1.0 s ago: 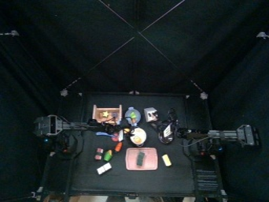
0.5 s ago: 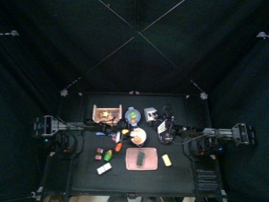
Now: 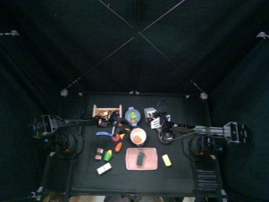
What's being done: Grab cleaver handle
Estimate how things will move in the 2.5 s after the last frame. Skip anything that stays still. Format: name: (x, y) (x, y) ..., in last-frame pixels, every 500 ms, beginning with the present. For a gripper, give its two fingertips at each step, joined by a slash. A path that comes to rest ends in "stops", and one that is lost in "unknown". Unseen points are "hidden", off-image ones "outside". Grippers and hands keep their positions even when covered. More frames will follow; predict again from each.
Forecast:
left gripper: (128, 127)/(127, 122) (121, 127)/(121, 124) (119, 126)/(119, 124) stops
right gripper: (148, 122)/(158, 118) (146, 123)/(163, 120) stops

